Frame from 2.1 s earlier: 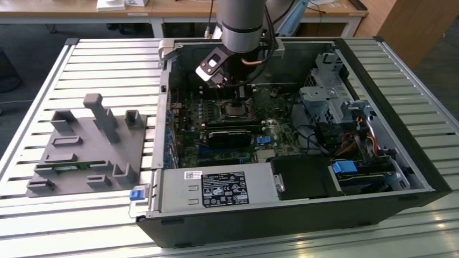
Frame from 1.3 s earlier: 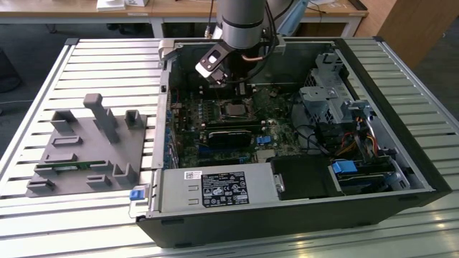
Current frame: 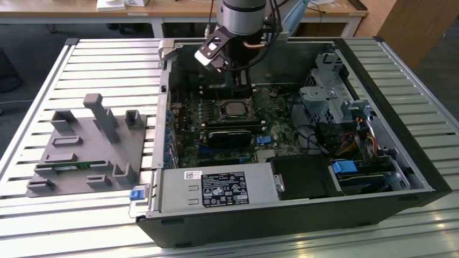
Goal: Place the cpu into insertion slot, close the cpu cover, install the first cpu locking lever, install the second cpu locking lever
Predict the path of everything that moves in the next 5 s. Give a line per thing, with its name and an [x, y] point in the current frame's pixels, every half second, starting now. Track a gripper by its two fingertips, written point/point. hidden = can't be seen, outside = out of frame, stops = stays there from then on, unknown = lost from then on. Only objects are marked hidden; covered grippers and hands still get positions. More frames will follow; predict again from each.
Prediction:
gripper: [237, 100]/[237, 100] [238, 98]/[237, 98] [238, 100]/[238, 99] [241, 100]/[241, 99] [244, 99]/[244, 98] [247, 98]/[247, 98] [252, 98]/[252, 98] [255, 98]/[255, 98] [258, 98]/[258, 98] [261, 98]/[261, 97] [264, 97]/[264, 97]

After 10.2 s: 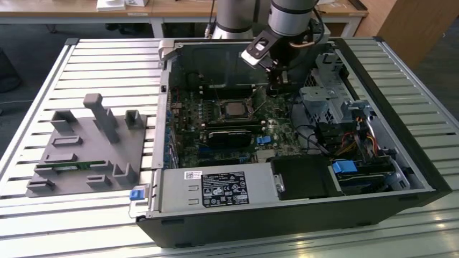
metal CPU socket cover: [257, 99] [256, 98] [255, 97] [253, 97] [252, 97] [250, 97] [246, 100] [236, 107] stops
gripper: [271, 99]/[270, 98] [268, 99]/[267, 99] [265, 99]/[264, 99] [262, 99]/[262, 99] [261, 100]/[260, 99] [258, 100]/[258, 99] [255, 101]/[255, 100] [252, 101]/[252, 101] [250, 103]/[249, 102] [247, 104]/[247, 103] [244, 104]/[244, 104]

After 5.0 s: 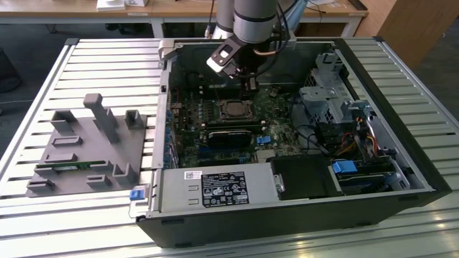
gripper: [244, 104]/[244, 104] [240, 104]/[240, 104] [238, 105]/[238, 104] [237, 105]/[237, 104] [236, 105]/[236, 104] [236, 105]/[236, 104] [236, 104]/[236, 103] [236, 101]/[236, 100] [237, 96]/[237, 96] stops

